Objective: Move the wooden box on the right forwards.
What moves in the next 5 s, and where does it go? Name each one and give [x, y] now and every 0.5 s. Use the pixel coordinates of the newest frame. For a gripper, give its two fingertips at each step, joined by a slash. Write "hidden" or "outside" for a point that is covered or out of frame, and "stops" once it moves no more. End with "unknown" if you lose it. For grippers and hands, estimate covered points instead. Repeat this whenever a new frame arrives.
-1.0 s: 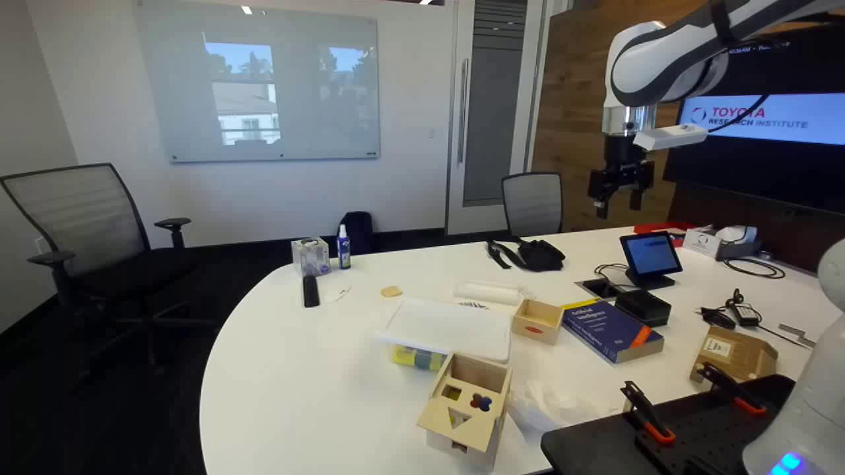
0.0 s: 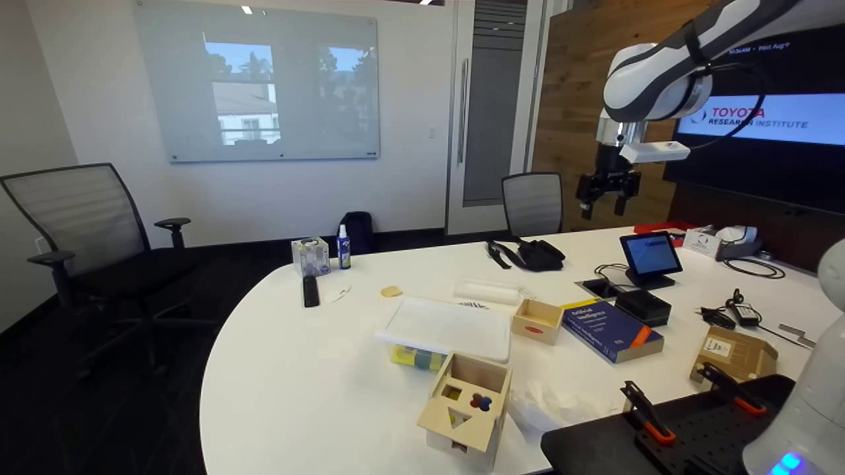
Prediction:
gripper: [615, 214]/[586, 219] [592, 231]/[563, 231] [578, 258]/[549, 253] [574, 280]/[545, 273] [571, 304]/[543, 296] [566, 316]/[539, 307] [558, 320]/[538, 313] [550, 320]/[546, 319] [556, 312]/[554, 312] [567, 316]/[565, 315] [574, 338]/[572, 338]

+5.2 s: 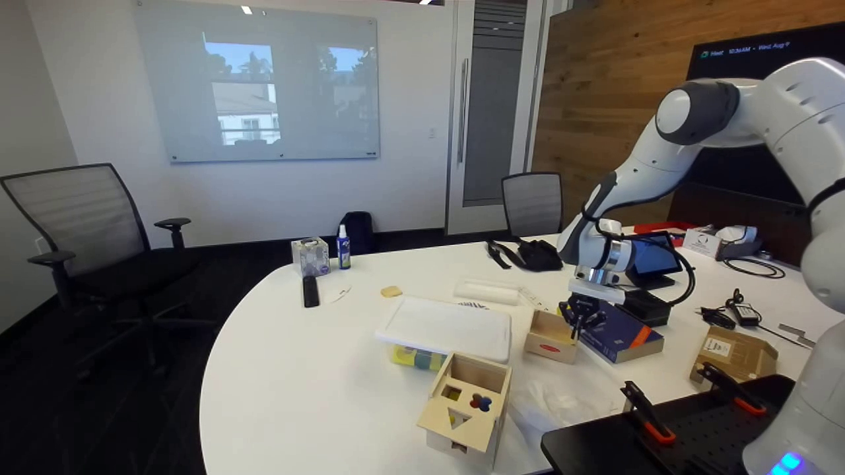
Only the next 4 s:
small open wooden box: [552, 336] [562, 341] [573, 345] [580, 344] [582, 344] [584, 352] [586, 363] stops
gripper: [576, 338]/[574, 338] [584, 344]/[581, 343] [601, 351]/[599, 350] [612, 354]/[610, 353] [613, 355]/[611, 353] [615, 362]/[613, 361] [618, 364]/[611, 359] [627, 360]/[602, 343] [624, 324]/[589, 309]

